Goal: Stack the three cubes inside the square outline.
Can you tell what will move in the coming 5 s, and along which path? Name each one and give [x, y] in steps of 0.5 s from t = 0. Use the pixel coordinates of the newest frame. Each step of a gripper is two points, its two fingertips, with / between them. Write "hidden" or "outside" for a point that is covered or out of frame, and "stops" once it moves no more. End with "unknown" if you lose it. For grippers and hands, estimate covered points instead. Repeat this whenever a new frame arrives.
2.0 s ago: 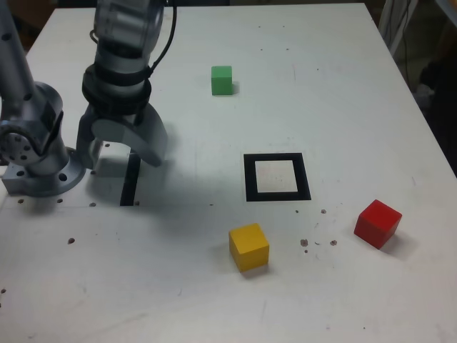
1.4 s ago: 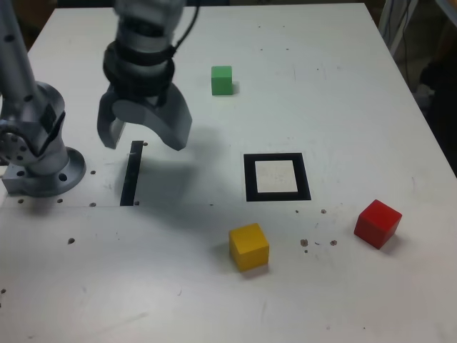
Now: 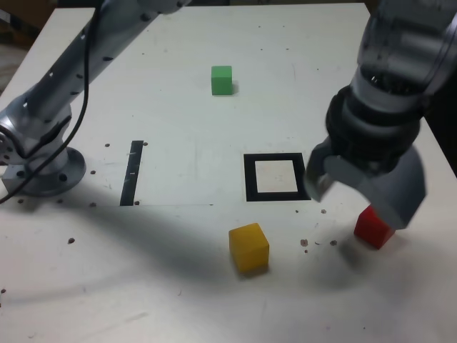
red cube: [378, 224] [378, 224] [378, 224] [376, 225] [373, 225] [341, 192] [308, 158] [291, 154] [279, 157] [270, 161] [272, 165]
gripper: [399, 232]/[332, 191] outside/[396, 195] [424, 248]/[360, 202] [389, 246]/[354, 219] [373, 243]/[357, 231] [368, 234]/[359, 227] [310, 177]/[300, 172] [262, 152]/[252, 150] [262, 164]/[252, 163] [266, 174]/[256, 173] [274, 179]/[259, 178]

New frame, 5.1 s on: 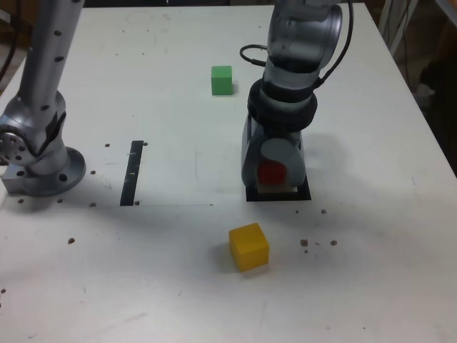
yellow cube: [249, 247] [249, 247] [249, 247] [249, 247] [249, 247] [249, 247] [250, 248] [251, 249] [250, 232] [252, 149] [231, 99]
gripper: [283, 181]/[259, 179] [310, 180]/[253, 173] [295, 158]/[227, 152] [289, 193]/[214, 186] [283, 221]/[209, 216] [284, 243]/[213, 239] [269, 255]/[218, 253] [250, 252]/[228, 252] [247, 250]/[233, 250] [255, 162]/[241, 161] [231, 99]/[218, 98]

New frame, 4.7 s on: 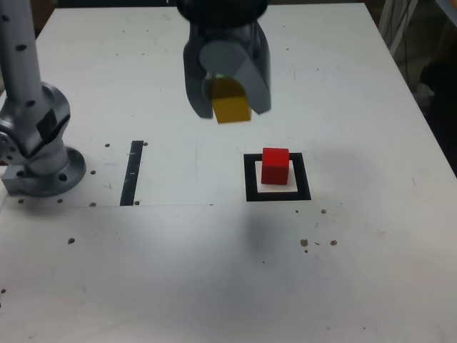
red cube: [275, 166] [275, 166] [204, 123] [166, 100] stops
yellow cube: [231, 100] [232, 98] [255, 122] [268, 143] [268, 153] [273, 156] [280, 159] [283, 158] [282, 154] stops
gripper: [235, 110]/[221, 110] [234, 107]/[222, 105] [260, 126]/[248, 123] [266, 150]/[253, 148] [266, 160]/[254, 157] [269, 162]/[256, 160] [297, 164]/[261, 158] [343, 153]/[279, 145] [314, 142]/[250, 132] [241, 133]/[184, 120] [186, 91]/[128, 79]

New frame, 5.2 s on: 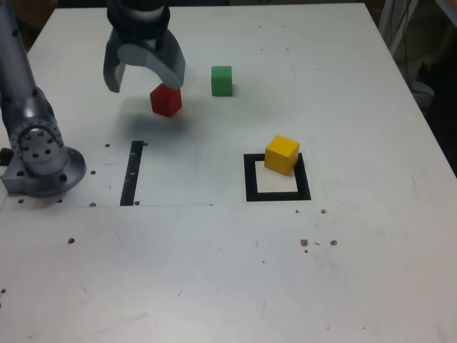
red cube: [166, 100] [166, 100] [165, 101] [160, 102] [158, 100] [156, 91] [189, 103] [249, 140] [254, 160] [261, 171] [270, 168]
gripper: [176, 97]/[121, 82] [183, 108]/[133, 89] [172, 106]/[145, 96] [163, 108]/[148, 103] [161, 106]/[148, 101] [158, 97]/[149, 94] [190, 107]/[179, 104] [251, 145]/[239, 141] [253, 169]/[242, 164] [261, 178]/[250, 172] [271, 171]/[260, 166]

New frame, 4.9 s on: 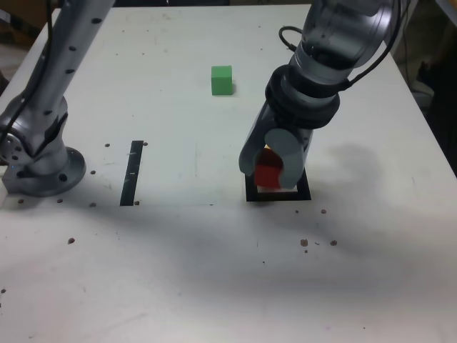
gripper: [270, 173]/[259, 168] [283, 169]/[271, 164] [279, 167]/[267, 162] [286, 171]/[271, 165] [304, 189]/[254, 166] [321, 174]/[262, 150] [311, 132]/[248, 108] [306, 125]/[251, 102] [306, 143]/[253, 120] [307, 163]/[260, 141] [299, 162]/[268, 147]

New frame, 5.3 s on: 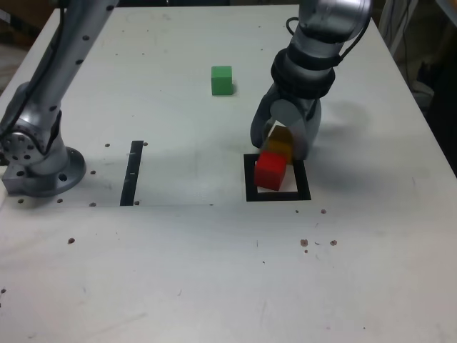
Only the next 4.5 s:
yellow cube: [280, 145] [273, 134] [269, 121] [265, 123] [268, 136] [271, 149] [273, 152] stops
gripper: [289, 155]/[269, 145] [280, 144]/[267, 137] [272, 101]/[256, 94] [272, 131]/[254, 125] [274, 149]/[257, 143] [277, 158]/[258, 150] [310, 171]/[261, 152] [311, 149]/[250, 127] [255, 74]/[193, 61] [238, 64]/[186, 55]

